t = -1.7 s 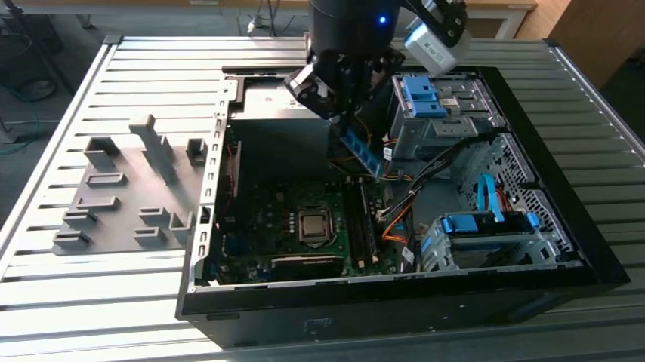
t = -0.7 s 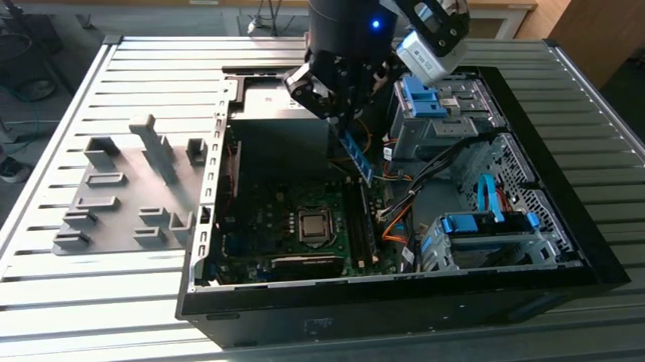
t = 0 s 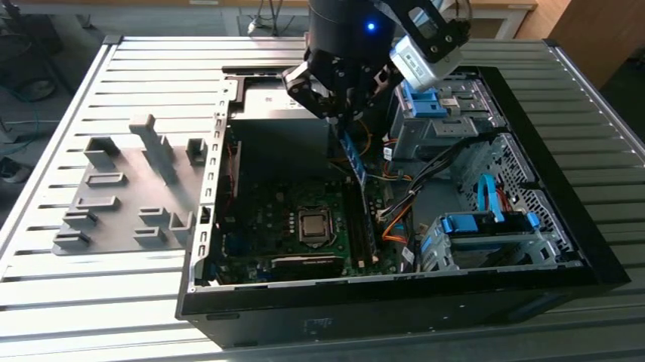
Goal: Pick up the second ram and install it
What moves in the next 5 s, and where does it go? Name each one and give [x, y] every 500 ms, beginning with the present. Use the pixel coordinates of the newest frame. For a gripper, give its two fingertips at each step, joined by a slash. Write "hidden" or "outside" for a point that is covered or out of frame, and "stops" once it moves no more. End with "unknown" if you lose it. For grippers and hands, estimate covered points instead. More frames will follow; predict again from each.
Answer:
blue RAM stick: [346, 141] [346, 141] [346, 141] [346, 142] [346, 144] [346, 145] [347, 148] [348, 151] [350, 155] [351, 158] [351, 161]
gripper: [342, 135]/[339, 136] [342, 135]/[339, 136] [342, 135]/[339, 136] [343, 136]/[340, 136] [343, 137]/[340, 138] [344, 139]/[341, 139] [344, 141]/[341, 142] [347, 143]/[344, 143] [350, 146]/[347, 146] [351, 151]/[348, 151] [351, 153]/[348, 154]

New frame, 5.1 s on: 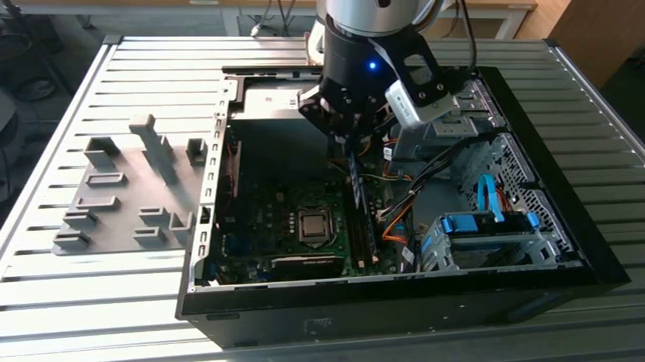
blue RAM stick: [351, 162] [351, 165] [352, 168] [356, 169] [358, 172] [360, 176] [360, 178] [360, 180] [360, 182] [361, 186] [361, 189]
gripper: [350, 154]/[348, 154] [351, 157]/[348, 157] [351, 159]/[348, 159] [353, 159]/[350, 160] [359, 163]/[356, 163] [358, 167]/[355, 167] [357, 168]/[355, 168] [356, 171]/[353, 171] [356, 174]/[354, 174] [356, 177]/[353, 177] [357, 181]/[354, 181]

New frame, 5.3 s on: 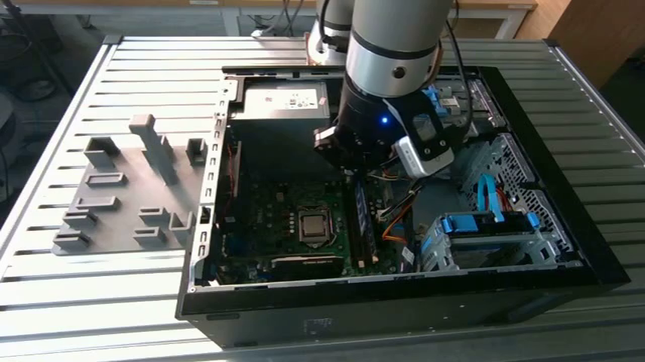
blue RAM stick: [362, 191] [361, 194] [361, 196] [361, 197] [360, 200] [360, 203] [359, 205] [359, 207] [359, 210] stops
gripper: [357, 183]/[354, 183] [356, 186]/[353, 186] [355, 189]/[353, 189] [355, 189]/[353, 189] [355, 191]/[352, 191] [354, 195]/[352, 195] [354, 197]/[352, 197] [354, 199]/[352, 199] [354, 202]/[351, 202] stops

